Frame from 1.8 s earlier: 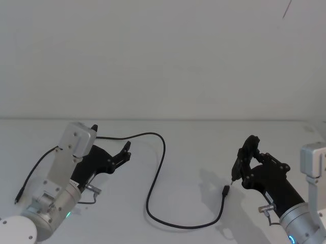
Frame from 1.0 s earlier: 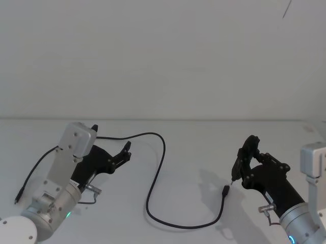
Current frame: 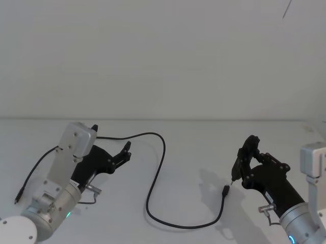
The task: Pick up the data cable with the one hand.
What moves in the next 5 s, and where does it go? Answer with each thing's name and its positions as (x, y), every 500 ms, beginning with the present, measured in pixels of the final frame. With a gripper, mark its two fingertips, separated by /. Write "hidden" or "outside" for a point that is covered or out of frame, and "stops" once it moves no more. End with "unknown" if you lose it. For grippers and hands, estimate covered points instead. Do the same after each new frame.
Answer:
black data cable: (132, 175) (132, 175) (132, 175) (132, 175) (132, 175) (132, 175) (132, 175) (132, 175) (132, 175) (130, 172) (125, 169)
left gripper: (96, 126)/(129, 142) (96, 126)/(129, 142) (102, 126)/(134, 145) (114, 133)/(143, 155) (133, 146)/(156, 174) (154, 167)/(171, 199) (164, 179)/(178, 212) (171, 188)/(184, 220) (177, 198)/(190, 228) (181, 205)/(188, 222) (182, 209)/(185, 217)

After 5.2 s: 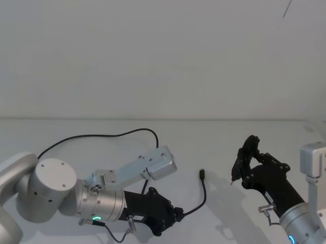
black data cable: (123, 168) (125, 169) (126, 166) stops
black screwdriver: (245, 157) (247, 149) (254, 133) (250, 123) (240, 121) (228, 121) (229, 126) (233, 127) (230, 129) (228, 131) (228, 130)
left gripper: (182, 211)/(184, 215) (184, 209)/(185, 213) (179, 204)/(180, 208) (177, 202)/(178, 207) stops
right gripper: (241, 151)/(252, 148) (243, 143)/(254, 140) (252, 127)/(262, 123) (248, 116)/(258, 112) (237, 115)/(247, 110) (224, 115)/(234, 111) (224, 119)/(234, 115) (228, 120)/(238, 116) (225, 122)/(236, 119) (223, 125)/(234, 121) (223, 124)/(234, 120)

